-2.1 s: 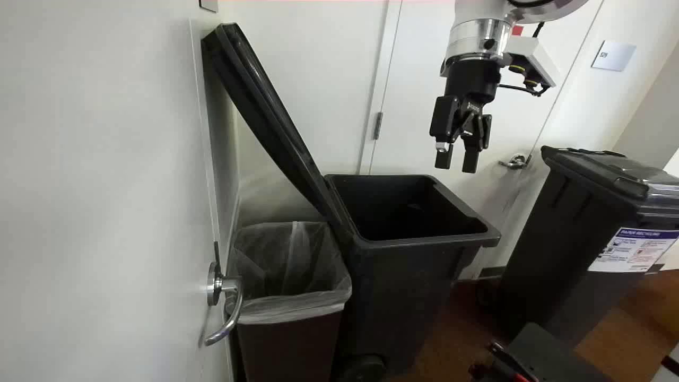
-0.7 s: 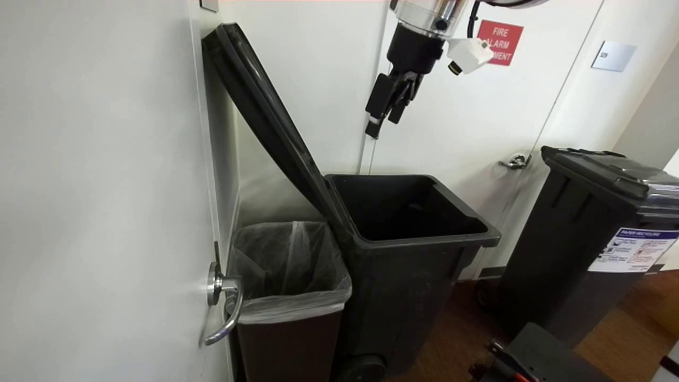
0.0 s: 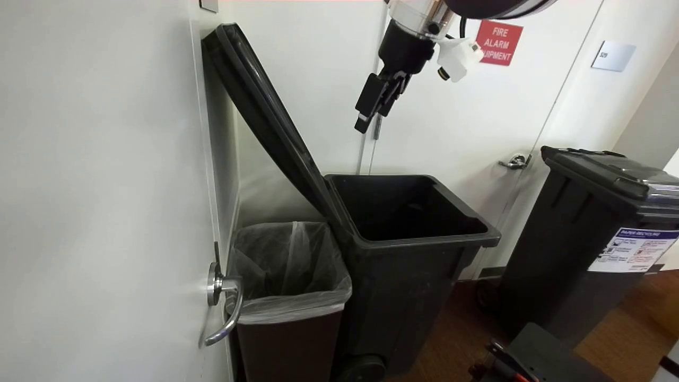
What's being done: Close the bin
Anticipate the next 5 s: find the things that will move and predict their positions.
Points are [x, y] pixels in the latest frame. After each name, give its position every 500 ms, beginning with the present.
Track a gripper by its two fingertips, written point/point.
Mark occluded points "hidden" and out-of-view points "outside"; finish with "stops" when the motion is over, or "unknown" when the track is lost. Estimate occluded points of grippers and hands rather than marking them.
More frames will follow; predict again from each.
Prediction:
black wheelie bin lid: [276, 123] [276, 123] [276, 123] [276, 123] [276, 123] [276, 123] [276, 123] [276, 123] [277, 122] [280, 121] [294, 116]
gripper: [379, 114]/[360, 129] [343, 103]/[323, 122] [309, 96]/[288, 119] [309, 95]/[287, 117] [301, 91]/[276, 113] [292, 89]/[265, 110] [284, 86]/[256, 105] [276, 87]/[247, 105] [269, 91]/[251, 103] [258, 98]/[255, 100] [278, 88]/[275, 90]

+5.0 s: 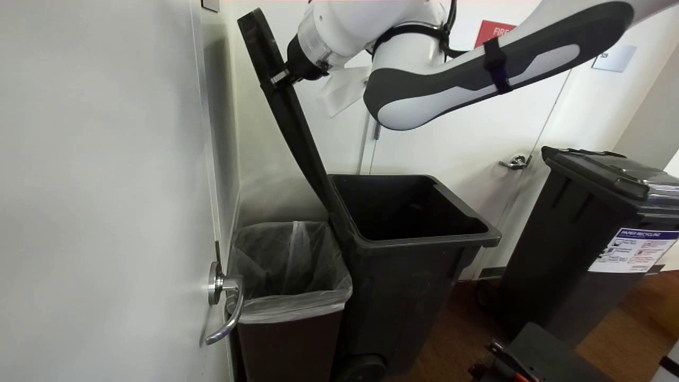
black wheelie bin lid: [294, 116] [320, 111] [337, 110] [347, 112] [363, 117] [372, 122] [379, 126] [387, 130] [395, 138] [402, 145] [405, 151]
gripper: [278, 88]/[275, 90] [322, 77]/[318, 78] [351, 76]/[348, 76] [361, 79]/[358, 79] [386, 85]/[383, 84] [410, 93]/[408, 92] [417, 96]/[414, 95] [420, 99]/[418, 98] [436, 110]/[434, 109] [446, 120]/[445, 119] [453, 129]/[451, 127]

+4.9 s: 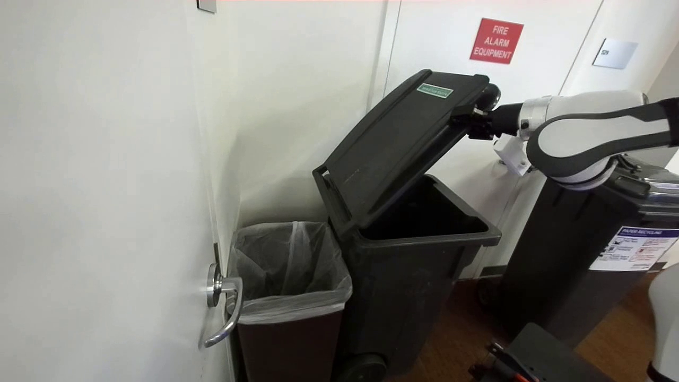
black wheelie bin lid: [404, 149] [407, 156] [408, 158] [411, 165] [411, 177] [411, 186] [410, 187] [410, 186] [410, 184] [410, 182] [408, 188]
gripper: [451, 126]/[449, 125] [457, 137]/[456, 135] [459, 139]/[457, 138] [465, 152]/[464, 150] [469, 174]/[469, 172] [470, 187]/[469, 185] [470, 192]/[469, 190] [470, 191]/[469, 188] [478, 196]/[473, 180] [483, 203]/[475, 180] [483, 209]/[473, 185]

